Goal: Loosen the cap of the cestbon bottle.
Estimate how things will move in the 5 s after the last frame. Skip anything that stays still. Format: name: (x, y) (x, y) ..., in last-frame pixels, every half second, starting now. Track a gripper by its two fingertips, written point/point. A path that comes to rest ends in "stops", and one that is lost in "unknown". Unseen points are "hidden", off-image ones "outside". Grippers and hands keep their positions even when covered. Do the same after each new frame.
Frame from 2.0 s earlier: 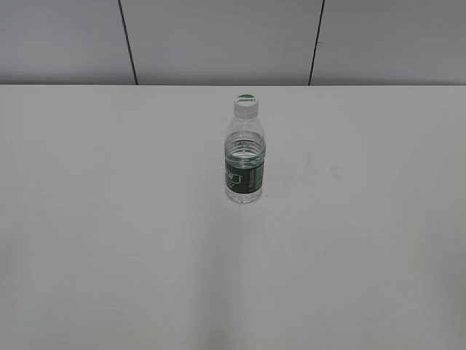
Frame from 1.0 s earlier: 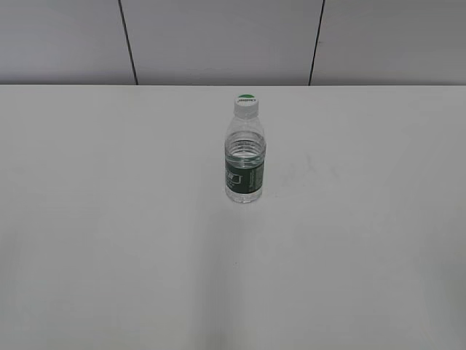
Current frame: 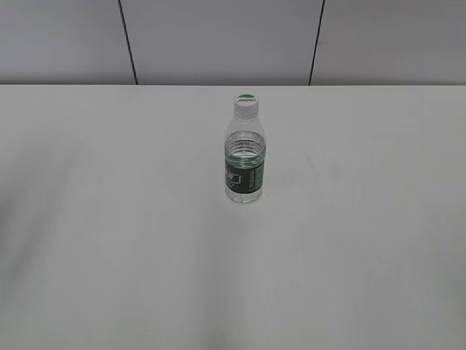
robot's left gripper: outside (2, 34)/(45, 43) (114, 68)/(147, 84) (167, 120)/(189, 137) (194, 130)/(202, 150) (205, 147)/(208, 167) (209, 148)/(212, 169) (228, 148)/(235, 175) (231, 154)/(241, 177) (261, 161)/(272, 186) (262, 162)/(271, 182)

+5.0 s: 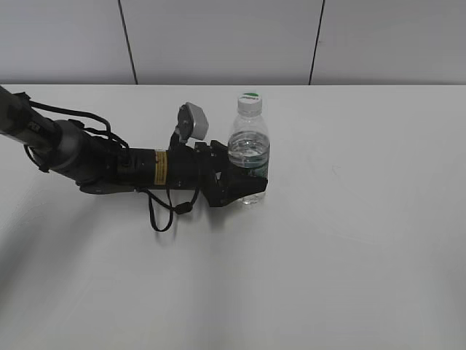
clear water bottle with green label: (248, 155) (257, 165) (284, 187) stops
white and green bottle cap: (250, 102) (260, 111) (289, 131) stops
robot's left gripper: (262, 162)/(271, 182) (270, 171)/(277, 194) (297, 194)/(301, 221) stops
robot's right gripper: outside outside outside outside (352, 78)/(387, 86) (288, 76)/(326, 78) (269, 111)/(306, 113) (267, 125)/(300, 124) (267, 131)/(301, 128) (275, 129)/(310, 126) (272, 139)/(305, 136)

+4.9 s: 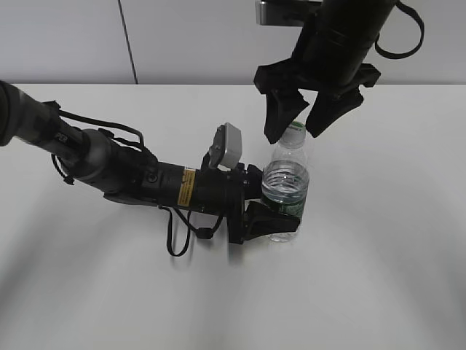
robot's right gripper: (272, 139)/(306, 135) (281, 138)/(300, 136) (288, 144)/(291, 130) (280, 143)/(300, 120) (267, 133)/(307, 134) (276, 141)/(299, 140) (283, 141)/(300, 136) (285, 145)/(289, 130) (268, 125)/(307, 117) (275, 130)/(312, 127) (277, 132)/(307, 129)

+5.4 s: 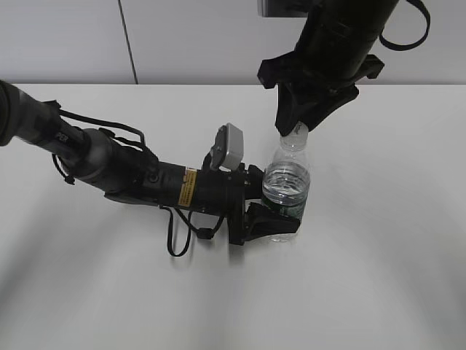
robot's right gripper: (282, 132)/(302, 129) (288, 134)/(301, 127) (295, 135)/(303, 120) (277, 131)/(311, 119) (272, 135)/(312, 137) (280, 137)/(304, 136) (284, 140)/(300, 133) (288, 144)/(294, 129) (272, 141)/(303, 126) (267, 132)/(308, 134) (279, 134)/(301, 135)

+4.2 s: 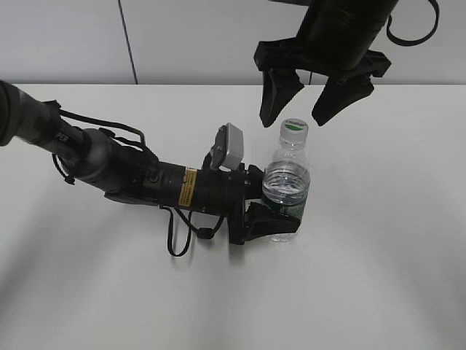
robot's right gripper: (268, 124)/(311, 124) (270, 134)/(307, 135) (280, 136)/(299, 133) (285, 141)/(291, 128) (275, 146)/(292, 124) (275, 114)/(318, 111) (266, 128)/(306, 127) (269, 131)/(308, 128) (272, 132)/(306, 128) stops

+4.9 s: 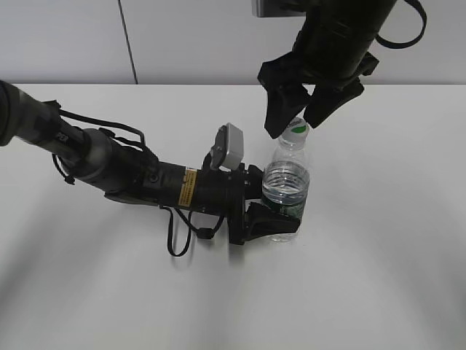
white and green bottle cap: (294, 129) (294, 129) (294, 129) (293, 130) (294, 131) (296, 127) (315, 107) (343, 110) (354, 159) (365, 209) (363, 231)
robot's right gripper: (274, 133)/(305, 127) (273, 134)/(303, 126) (273, 136)/(303, 127) (275, 143)/(296, 137) (282, 144)/(295, 136) (285, 143)/(293, 131) (289, 127)/(299, 115) (366, 92)/(385, 87) (407, 212)/(427, 209) (361, 228)/(380, 229) (343, 237)/(360, 238)

